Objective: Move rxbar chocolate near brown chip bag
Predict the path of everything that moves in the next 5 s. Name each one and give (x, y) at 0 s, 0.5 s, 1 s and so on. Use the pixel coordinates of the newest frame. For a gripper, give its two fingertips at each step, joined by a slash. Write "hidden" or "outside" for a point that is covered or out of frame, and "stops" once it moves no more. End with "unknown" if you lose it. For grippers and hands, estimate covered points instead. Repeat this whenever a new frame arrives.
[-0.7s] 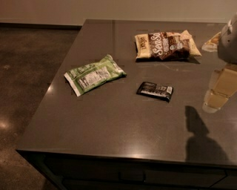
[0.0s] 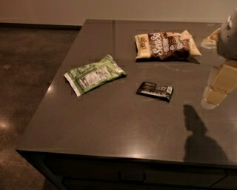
black rxbar chocolate bar: (156, 91) (156, 91) (156, 91) (156, 91) (156, 91) (156, 91) (156, 90) (157, 89) (160, 86) (163, 80) (165, 71)
robot gripper: (207, 106)/(202, 45) (192, 104)/(192, 49) (177, 103)/(182, 53) (163, 103)/(172, 59) (155, 104)/(165, 67) (152, 104)/(161, 73) (155, 100)/(161, 78) (157, 96)/(161, 82) (159, 92)/(163, 81) (161, 86)/(166, 75) (162, 75)/(167, 65)

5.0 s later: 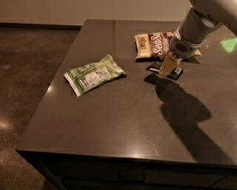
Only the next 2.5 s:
black rxbar chocolate bar: (165, 71) (169, 68) (173, 65) (172, 65) (173, 67) (173, 70)
robot gripper: (162, 75)/(167, 65) (166, 72)/(171, 63) (169, 69)/(174, 60) (168, 68)/(174, 60) (165, 70)/(175, 58) (161, 73)/(176, 56)

